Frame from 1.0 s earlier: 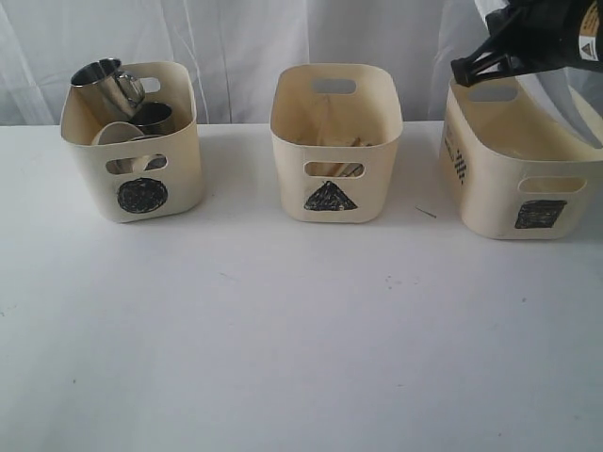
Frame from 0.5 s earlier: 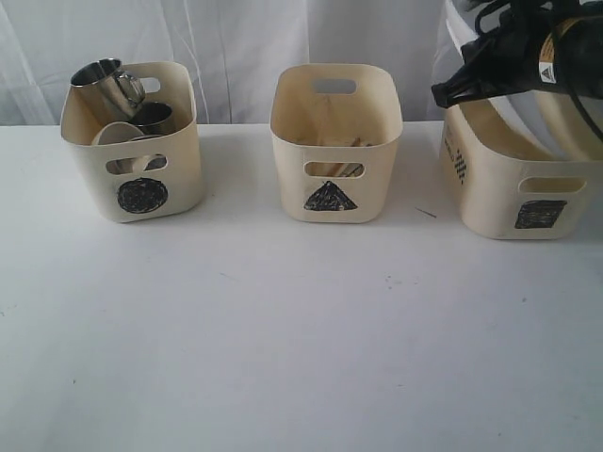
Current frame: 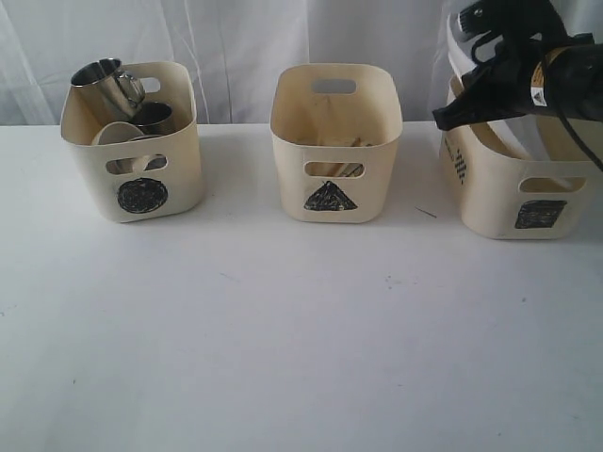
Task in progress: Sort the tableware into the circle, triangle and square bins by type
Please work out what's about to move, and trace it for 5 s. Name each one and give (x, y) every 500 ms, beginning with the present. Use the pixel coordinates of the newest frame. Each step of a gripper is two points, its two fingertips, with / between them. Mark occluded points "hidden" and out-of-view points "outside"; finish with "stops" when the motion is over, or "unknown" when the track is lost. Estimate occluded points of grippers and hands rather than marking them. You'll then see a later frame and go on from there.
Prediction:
white plate: (503, 115) (494, 127) (491, 132) stops
robot's right gripper: (469, 85)/(473, 83) (460, 89)/(473, 82) (464, 41)/(491, 28) (561, 14)/(597, 7) outside outside outside outside stops

